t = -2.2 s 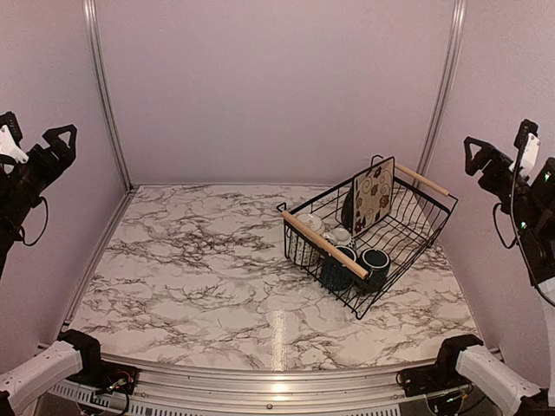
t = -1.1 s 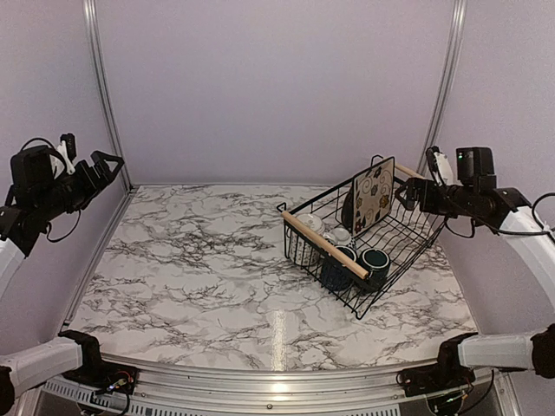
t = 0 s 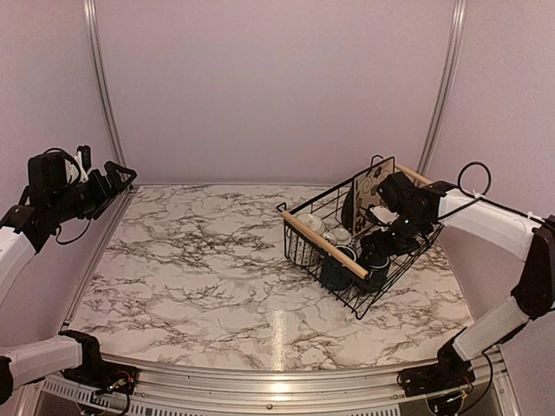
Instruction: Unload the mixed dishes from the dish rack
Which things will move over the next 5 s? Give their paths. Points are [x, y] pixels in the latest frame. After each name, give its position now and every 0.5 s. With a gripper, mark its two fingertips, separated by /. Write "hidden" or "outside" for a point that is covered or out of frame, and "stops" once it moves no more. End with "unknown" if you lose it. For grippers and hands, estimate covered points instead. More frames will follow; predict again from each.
dark green mug: [373, 269] [373, 268] [374, 265] [364, 235] [350, 214] [336, 193] [319, 196] [301, 205] [302, 207] [300, 208] [266, 216]
robot's left gripper: [114, 194]/[134, 174] [115, 195]/[135, 174] [117, 196]/[137, 175] [135, 202]/[154, 182] [197, 213]/[217, 198] [240, 197]/[250, 180] [258, 199]/[262, 179] [286, 200]/[283, 184] [298, 199]/[297, 193] [300, 197]/[299, 195] [267, 198]/[268, 197]
robot's right gripper: [364, 261]/[393, 251] [361, 269]/[387, 259] [363, 261]/[388, 253] [367, 216]/[394, 213] [363, 190]/[385, 192] [347, 182]/[359, 180] [327, 195]/[334, 195] [312, 202]/[315, 202] [315, 206]/[316, 204] [317, 209]/[316, 205] [318, 207]/[328, 203]

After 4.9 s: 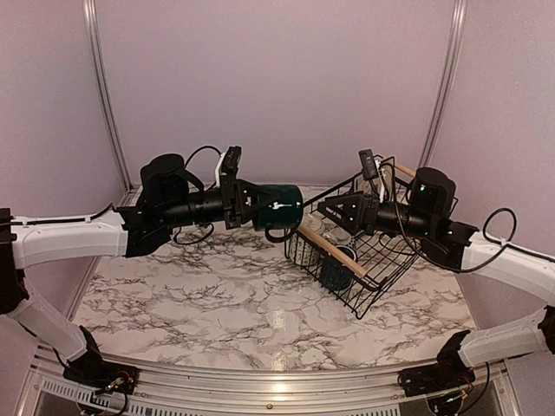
dark green mug: [277, 209] [214, 245] [213, 284] [223, 299] stops
robot's left gripper: [278, 198]/[279, 197] [224, 240]/[227, 239] [225, 284]/[228, 284] [236, 305]/[238, 305] [228, 298]/[247, 304] [218, 259]/[257, 267] [195, 217]/[235, 220] [183, 219]/[223, 220] [183, 220]/[222, 222] [188, 224]/[227, 226] [193, 226]/[231, 228]
robot's right gripper: [319, 207]/[326, 202] [322, 201]/[342, 196] [329, 207]/[355, 202] [337, 207]/[367, 203] [345, 210]/[379, 204] [347, 222]/[379, 216] [349, 222]/[381, 219] [335, 243]/[365, 239] [325, 250]/[355, 245] [340, 251]/[370, 244] [330, 242]/[360, 239]

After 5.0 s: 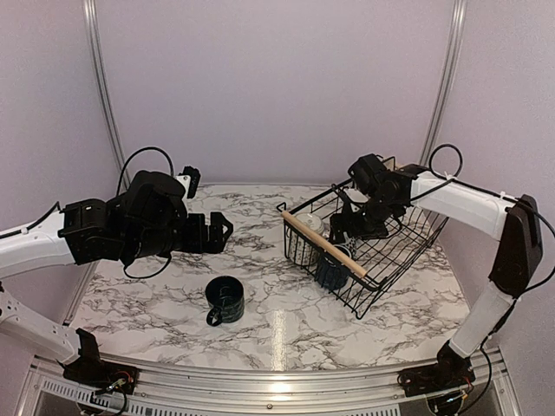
dark blue mug: [334, 267] [337, 269] [343, 271] [350, 273] [352, 272] [352, 272] [355, 263] [364, 237] [357, 209] [334, 187] [299, 200]
robot's left gripper: [193, 226]/[231, 228] [194, 233]/[232, 236] [196, 234]/[233, 237] [200, 236]/[237, 238] [203, 238]/[240, 240] [207, 242]/[244, 245] [210, 244]/[247, 247] [211, 239]/[247, 241] [212, 228]/[247, 226] [255, 217]/[268, 203] [284, 216]/[280, 199]
robot's right gripper: [330, 242]/[360, 239] [321, 255]/[352, 250] [326, 258]/[357, 252] [333, 262]/[364, 255] [334, 253]/[365, 244] [339, 257]/[373, 252] [342, 263]/[370, 261] [350, 241]/[379, 239] [362, 185]/[387, 190] [345, 181]/[354, 185] [313, 192]/[315, 195]

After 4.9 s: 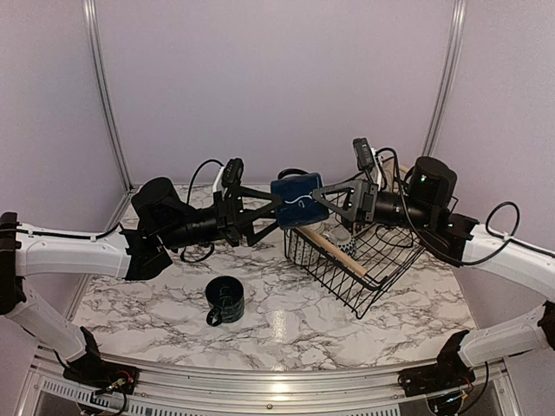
dark blue mug: [299, 199] [295, 204] [291, 209] [282, 216] [220, 219] [177, 261] [171, 291] [178, 302] stops
robot's left gripper: [283, 217]/[280, 200] [286, 214]/[284, 204] [286, 210]/[285, 208] [277, 210]/[276, 209] [234, 212]/[235, 211] [183, 265]/[186, 265] [184, 296]/[187, 297] [191, 307]/[194, 307] [189, 305]/[199, 307] [177, 268]/[202, 271] [181, 224]/[211, 222]
robot's right gripper: [314, 192]/[316, 195] [310, 197]/[311, 200] [308, 198]/[309, 203] [306, 197]/[308, 202] [306, 200]/[313, 202] [306, 197]/[317, 197] [310, 194]/[322, 195] [310, 194]/[323, 195] [310, 199]/[324, 199] [325, 186]/[351, 185] [343, 207]/[373, 196]

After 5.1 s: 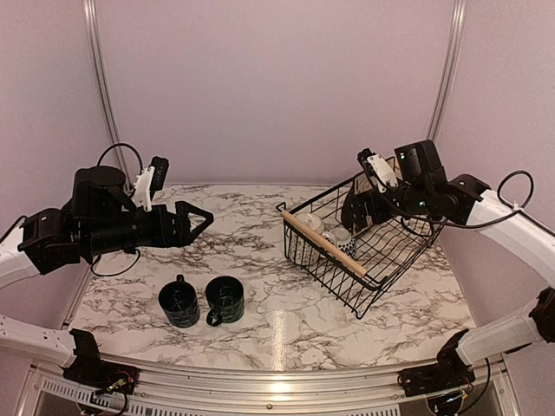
white patterned mug with orange interior: [306, 239] [306, 239] [306, 239] [305, 239] [305, 240] [312, 234] [324, 213] [335, 189] [306, 184] [284, 185] [270, 188]
robot's left gripper: [183, 220]/[212, 218] [182, 220]/[210, 217] [190, 216]/[220, 215] [197, 218]/[229, 218] [197, 216]/[229, 216] [197, 217]/[229, 216] [200, 218]/[231, 216] [205, 218]/[235, 214] [219, 213]/[242, 203] [243, 214]/[252, 199] [256, 205]/[256, 191]
robot's right gripper: [344, 210]/[372, 199] [335, 240]/[351, 231] [325, 242]/[335, 235] [321, 246]/[327, 240] [321, 246]/[324, 243] [328, 245]/[331, 242] [336, 227]/[339, 225] [348, 203]/[352, 201] [331, 198]/[333, 197] [296, 205]/[297, 204] [289, 208]/[289, 208]

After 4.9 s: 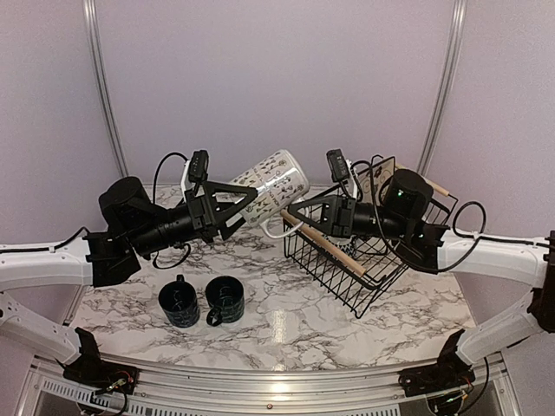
white patterned mug with orange interior: [270, 188] [268, 193] [264, 200] [221, 239] [154, 251] [127, 282] [133, 305] [135, 306] stops
robot's left gripper: [256, 208]/[256, 193] [260, 198]/[258, 189] [258, 191]/[258, 190] [229, 231]/[231, 230] [134, 228]/[136, 227] [138, 279]/[141, 279] [146, 307]/[150, 307] [147, 309]/[155, 310] [138, 299]/[159, 299] [126, 271]/[155, 269] [141, 199]/[174, 195]
robot's right gripper: [290, 208]/[290, 208] [289, 210]/[288, 210] [287, 215]/[286, 215] [311, 191]/[322, 185] [316, 193]/[335, 184] [314, 193]/[334, 184] [311, 197]/[331, 189] [311, 197]/[331, 189] [312, 198]/[333, 190] [338, 185]/[371, 180] [346, 233]/[376, 228]

